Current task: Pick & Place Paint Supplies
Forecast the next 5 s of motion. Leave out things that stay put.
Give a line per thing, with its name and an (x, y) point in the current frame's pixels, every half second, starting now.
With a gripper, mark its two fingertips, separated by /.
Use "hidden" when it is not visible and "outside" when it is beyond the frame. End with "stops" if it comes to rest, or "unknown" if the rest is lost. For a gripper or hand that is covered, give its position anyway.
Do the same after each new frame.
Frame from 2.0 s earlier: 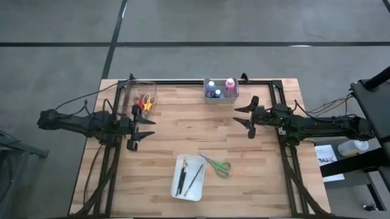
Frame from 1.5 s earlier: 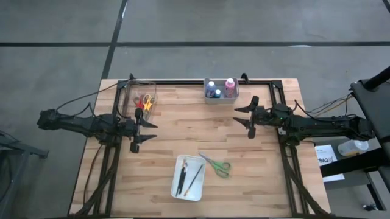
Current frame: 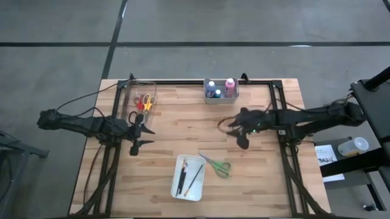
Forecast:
green-handled scissors: (218, 166) (218, 166) (218, 166) (218, 166) (218, 166) (218, 166) (217, 165) (217, 160) (215, 152) (214, 144) (213, 139)
white tray with paintbrushes: (188, 178) (188, 178) (188, 178) (188, 178) (188, 178) (188, 178) (188, 178) (189, 176) (190, 172) (191, 168) (192, 167)
robot's right gripper: (228, 133)/(229, 126) (227, 155)/(229, 149) (225, 173)/(228, 166) (223, 174)/(226, 166) (223, 172)/(226, 164) (222, 172)/(225, 165) (223, 169)/(226, 163) (224, 158)/(228, 152) (223, 145)/(227, 139) (218, 142)/(222, 136) (215, 140)/(220, 136)

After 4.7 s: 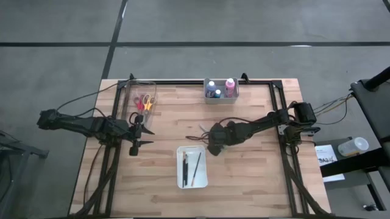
green-handled scissors: (214, 141) (212, 137) (205, 133) (189, 125) (183, 123) stops
robot's right gripper: (215, 140)/(220, 135) (214, 139)/(219, 135) (206, 134)/(210, 129) (193, 125)/(196, 120) (184, 126)/(186, 120) (182, 122)/(184, 116) (197, 124)/(199, 117) (228, 129)/(228, 122) (240, 129)/(241, 122) (247, 126)/(248, 119) (247, 127)/(247, 120)

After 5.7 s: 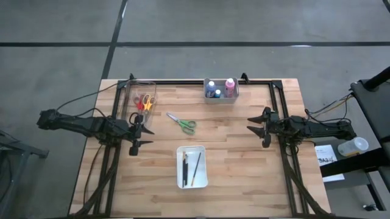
green-handled scissors: (183, 124) (183, 124) (183, 124) (183, 124) (183, 124) (183, 124) (183, 124) (182, 125) (179, 124) (177, 124) (175, 124)
robot's left gripper: (155, 134)/(153, 142) (158, 127)/(158, 135) (161, 119)/(162, 127) (177, 119)/(179, 126) (186, 128)/(187, 135) (191, 130)/(191, 137) (188, 131)/(188, 138) (186, 129)/(186, 135) (183, 129)/(184, 135) (181, 129)/(181, 134) (182, 130)/(182, 130)

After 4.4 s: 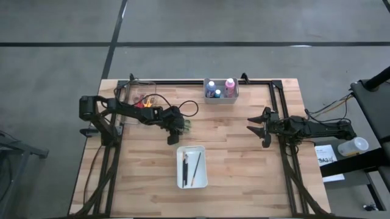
green-handled scissors: (177, 124) (175, 124) (174, 123) (174, 121) (167, 113) (147, 106) (139, 107) (137, 107) (136, 106) (138, 106) (141, 108)
robot's left gripper: (181, 130)/(181, 135) (182, 130)/(182, 130) (183, 128)/(183, 129) (186, 124)/(186, 125) (185, 115)/(185, 116) (165, 93)/(166, 94) (147, 94)/(148, 94) (145, 97)/(146, 97) (145, 93)/(146, 94) (147, 95)/(148, 96) (149, 99)/(150, 99)

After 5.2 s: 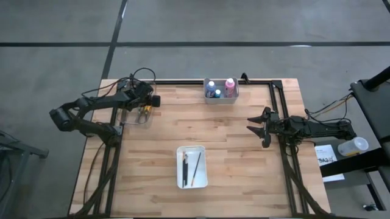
robot's left gripper: (148, 99)/(150, 99) (146, 95)/(150, 96) (156, 93)/(158, 96) (169, 121)/(169, 127) (167, 130)/(167, 131) (156, 133)/(156, 133) (150, 134)/(150, 134) (154, 128)/(154, 128) stops

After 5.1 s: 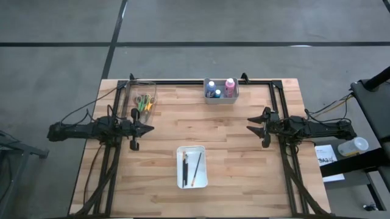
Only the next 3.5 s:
robot's left gripper: (154, 128)/(154, 129) (154, 128)/(154, 128) (151, 113)/(151, 113) (151, 113)/(151, 113) (151, 113)/(151, 113) (151, 113)/(151, 113) (151, 113)/(151, 113) (150, 110)/(151, 110)

